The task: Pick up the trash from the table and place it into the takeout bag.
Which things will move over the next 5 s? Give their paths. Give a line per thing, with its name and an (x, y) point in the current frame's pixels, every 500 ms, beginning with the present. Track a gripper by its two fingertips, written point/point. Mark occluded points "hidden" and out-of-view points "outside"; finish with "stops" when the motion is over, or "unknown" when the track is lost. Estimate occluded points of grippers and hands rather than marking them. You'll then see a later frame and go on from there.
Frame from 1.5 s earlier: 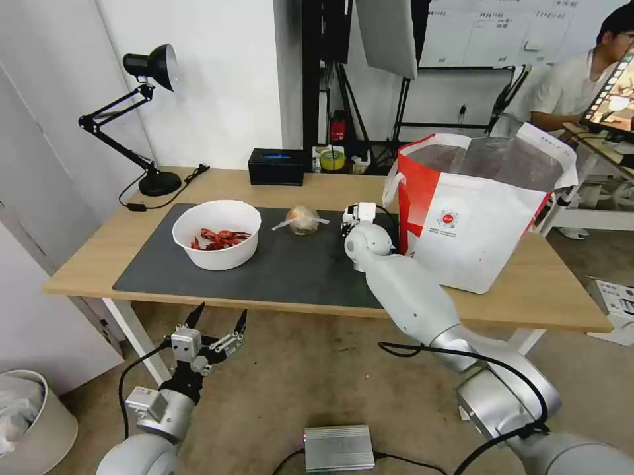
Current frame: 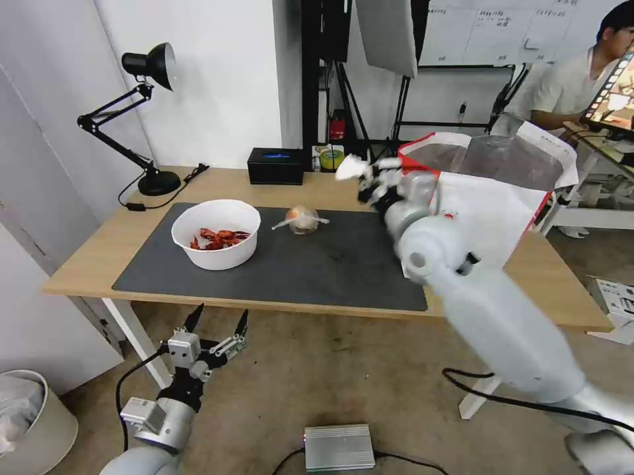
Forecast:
crumpled white tissue: (353, 168) (409, 155) (464, 142) hidden hidden hidden hidden hidden hidden hidden hidden
robot's right gripper: (359, 177)/(359, 177) (453, 122)/(453, 122) (484, 148)/(484, 148) (485, 170)/(478, 168) (507, 175)/(475, 167) (513, 144)/(466, 131) (443, 198)/(399, 206) (439, 260)/(393, 268) (441, 302)/(397, 308) (439, 306)/(396, 311) (403, 262)/(366, 272)

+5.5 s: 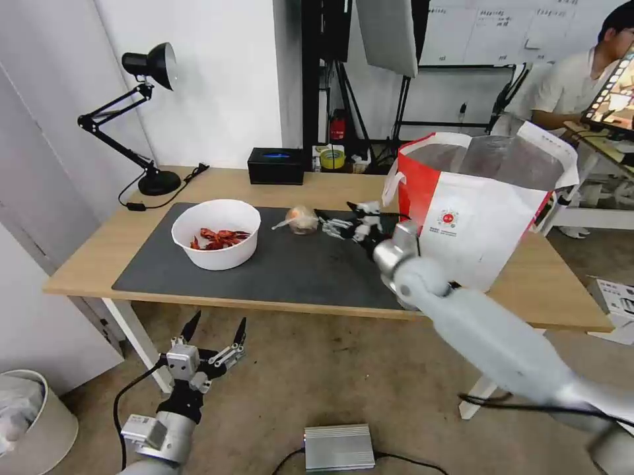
small knotted plastic bag of food scraps: (301, 220) (301, 220) (301, 220) (301, 220) (300, 221) (304, 220) (314, 212) (374, 174) (424, 161) (452, 161) (481, 160)
robot's right gripper: (356, 209)/(325, 216) (329, 198)/(299, 208) (314, 201)/(284, 209) (310, 209)/(281, 218) (308, 215)/(284, 222) (308, 217)/(300, 220) (313, 209)/(312, 209) (369, 167)/(368, 167) (448, 130)/(447, 131) (495, 143)/(494, 143) (498, 156)/(476, 155)

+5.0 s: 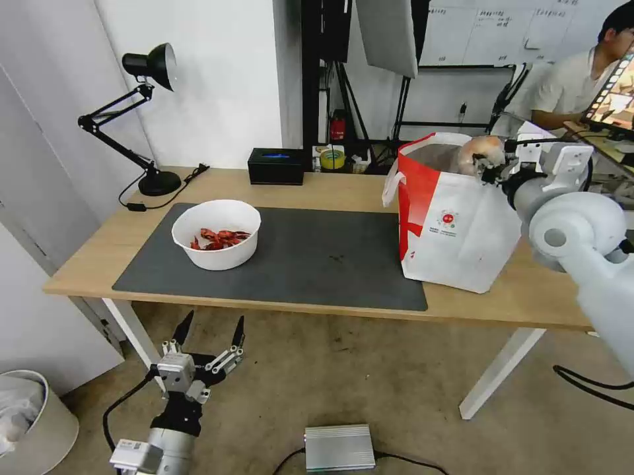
robot's left gripper: (190, 315)/(243, 319) (189, 314)/(242, 318) (188, 313)/(241, 317) (186, 311)/(240, 317) (188, 311)/(240, 317) (188, 312)/(240, 318) (188, 313)/(240, 318) (162, 294)/(215, 296) (109, 228)/(158, 223) (120, 207)/(161, 202) (145, 212)/(181, 208)
robot's right gripper: (498, 156)/(476, 155) (510, 158)/(462, 157) (471, 136)/(425, 139) (423, 217)/(380, 229) (425, 280)/(382, 292) (435, 309)/(390, 317) (436, 316)/(392, 323) stops

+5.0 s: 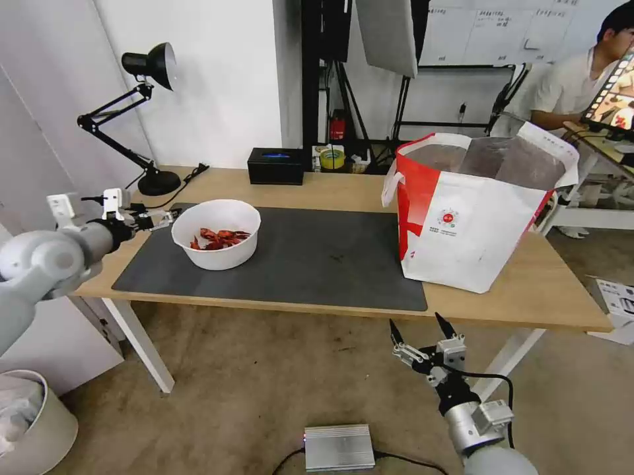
white bowl of crayfish shells: (217, 234) (217, 234) (217, 234) (218, 233) (222, 231) (226, 230) (247, 171) (318, 129) (389, 92) (431, 95) (451, 114)
robot's left gripper: (145, 212)/(181, 208) (148, 222)/(183, 220) (159, 230)/(193, 228) (171, 230)/(195, 230) (183, 232)/(188, 232) (194, 215)/(194, 215) (208, 160)/(208, 160) (273, 117)/(273, 117) (344, 75)/(345, 75) (387, 84)/(387, 84) (405, 105)/(405, 105)

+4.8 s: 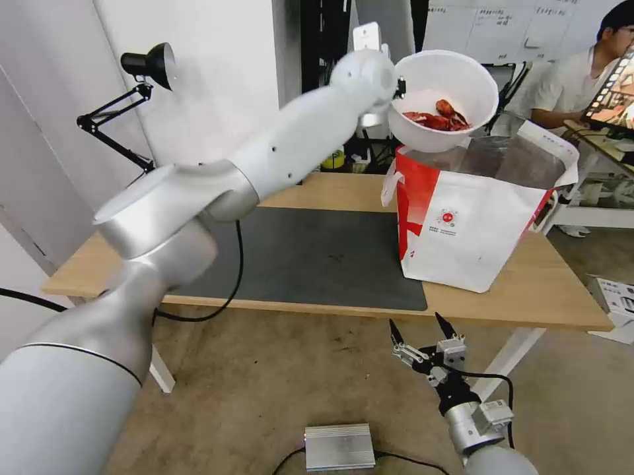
white bowl of crayfish shells: (442, 101) (464, 135) (455, 145) (462, 150) (469, 154) (477, 158) hidden hidden hidden hidden hidden
robot's left gripper: (391, 90)/(391, 90) (414, 121)/(415, 121) (406, 135)/(407, 135) (398, 129)/(398, 129) (411, 138)/(411, 138) (434, 138)/(434, 138) (424, 132)/(447, 137) (388, 114)/(432, 121) (305, 125)/(348, 136) (203, 160)/(248, 167) (155, 236)/(202, 239)

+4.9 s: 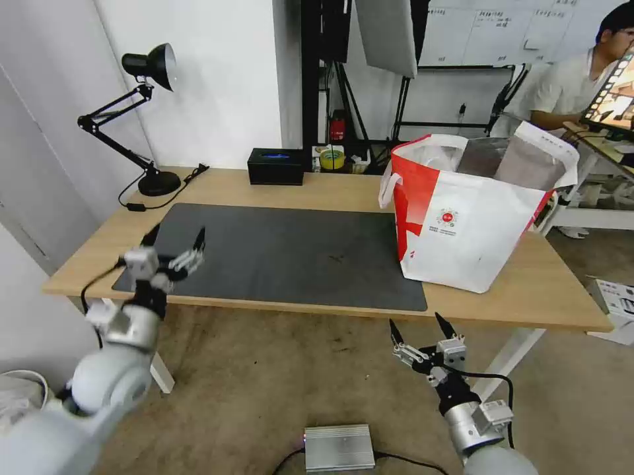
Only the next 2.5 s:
robot's left gripper: (157, 224)/(205, 228) (157, 268)/(205, 270) (162, 291)/(209, 292) stops

